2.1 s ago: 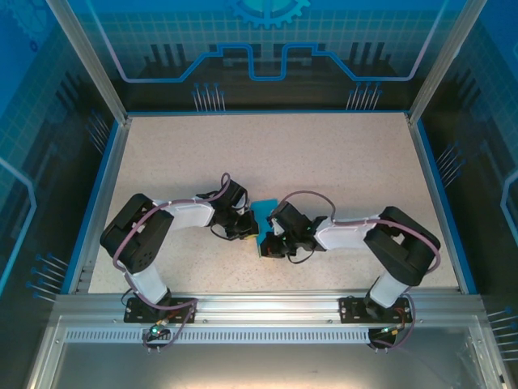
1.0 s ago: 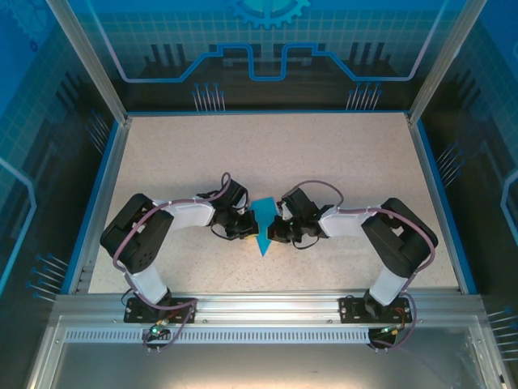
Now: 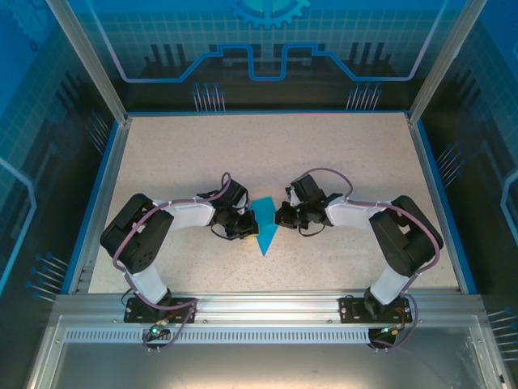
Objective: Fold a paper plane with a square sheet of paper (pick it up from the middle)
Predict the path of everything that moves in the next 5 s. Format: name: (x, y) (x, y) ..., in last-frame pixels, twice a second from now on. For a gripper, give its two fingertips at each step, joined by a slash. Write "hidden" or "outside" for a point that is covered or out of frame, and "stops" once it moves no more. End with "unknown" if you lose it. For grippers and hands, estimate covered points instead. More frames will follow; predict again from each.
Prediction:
robot's left gripper: (256, 234)/(256, 234) (256, 234)/(256, 234) (256, 234)/(256, 234) (255, 234)/(255, 234) (254, 234)/(256, 233) (258, 236)/(263, 234) (260, 247)/(261, 247) stops
robot's right gripper: (276, 222)/(276, 222) (276, 222)/(276, 222) (277, 218)/(277, 218) (275, 212)/(275, 212) (270, 230)/(270, 230) (270, 230)/(270, 230) (271, 230)/(271, 230) (262, 235)/(262, 235) (263, 237)/(263, 237) (265, 236)/(265, 236) (273, 225)/(273, 225)

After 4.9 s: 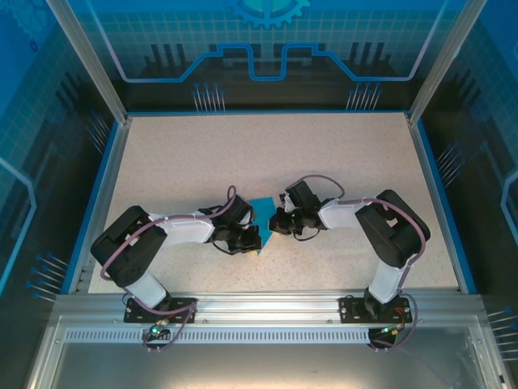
blue folded paper: (260, 221) (260, 222) (260, 222) (260, 221) (262, 220) (271, 213) (281, 215) (287, 219) stops
robot's left gripper: (259, 249)/(259, 249) (253, 251)/(256, 250) (251, 236)/(261, 234) (247, 234)/(256, 231) (244, 233)/(252, 230) (239, 231)/(253, 227) (238, 220)/(256, 218) (244, 214)/(265, 222) (255, 219)/(270, 232) (268, 224)/(277, 236) (272, 227)/(278, 235)
robot's right gripper: (270, 228)/(270, 228) (285, 210)/(286, 210) (278, 217)/(289, 220) (267, 225)/(275, 227) (263, 228)/(267, 229) (269, 220)/(269, 220) (279, 211)/(279, 211) (284, 216)/(284, 216) (284, 220)/(284, 220) stops

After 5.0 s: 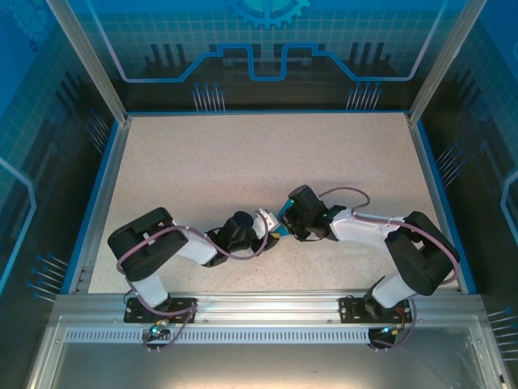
robot's right gripper: (283, 222)/(284, 222) (285, 219)/(290, 227) (292, 209)/(303, 219) (299, 214)/(310, 224) (301, 212)/(312, 222) (299, 212)/(310, 222) (294, 219)/(302, 225) (290, 216)/(296, 220) (285, 216)/(292, 220) (285, 219)/(296, 224) (285, 218)/(296, 224)

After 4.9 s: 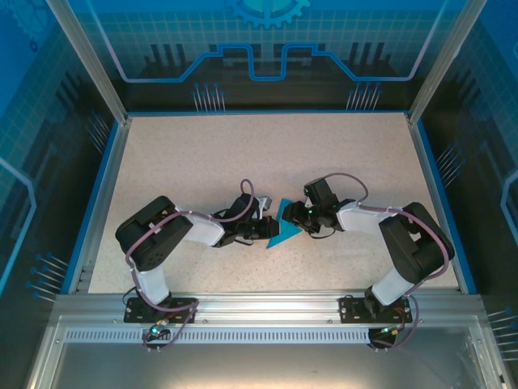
robot's left gripper: (278, 230)/(279, 230) (277, 229)/(278, 229) (276, 229)/(276, 228) (275, 228)/(277, 227) (267, 225)/(273, 223) (270, 227)/(274, 225) (270, 227)/(274, 226) (272, 231)/(276, 231) (271, 235)/(274, 234) (271, 236)/(274, 235) (271, 229)/(274, 228)

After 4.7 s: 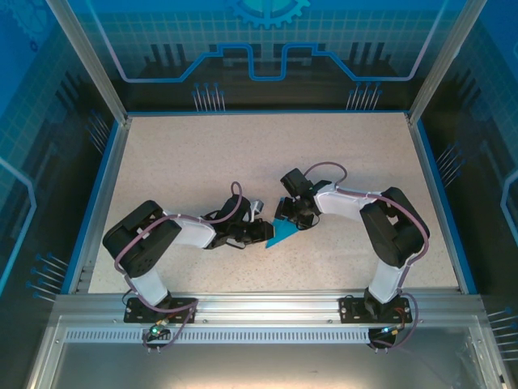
robot's right gripper: (282, 220)/(297, 226) (283, 221)/(297, 226) (283, 221)/(297, 226) (283, 221)/(297, 226) (283, 221)/(297, 226) (283, 221)/(297, 226) (281, 219)/(295, 223) (283, 217)/(291, 219) (279, 228)/(279, 228) (280, 227)/(280, 227) (283, 224)/(283, 224)

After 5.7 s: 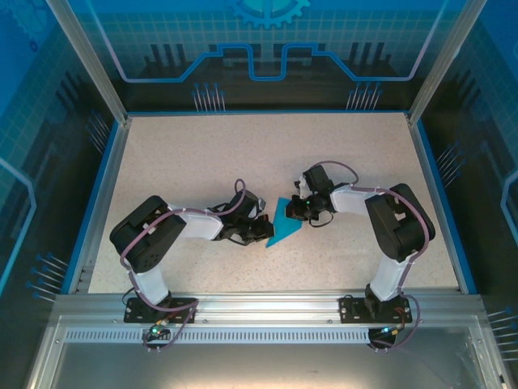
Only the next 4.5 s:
robot's left gripper: (273, 235)/(273, 235) (273, 235)/(273, 235) (271, 235)/(273, 235) (273, 239)/(275, 238) (272, 240)/(274, 240) (272, 242)/(272, 241) (269, 244)/(269, 244) (266, 248)/(266, 248) (263, 251)/(263, 251) (270, 238)/(270, 238)
robot's right gripper: (287, 215)/(287, 215) (279, 226)/(279, 226) stops

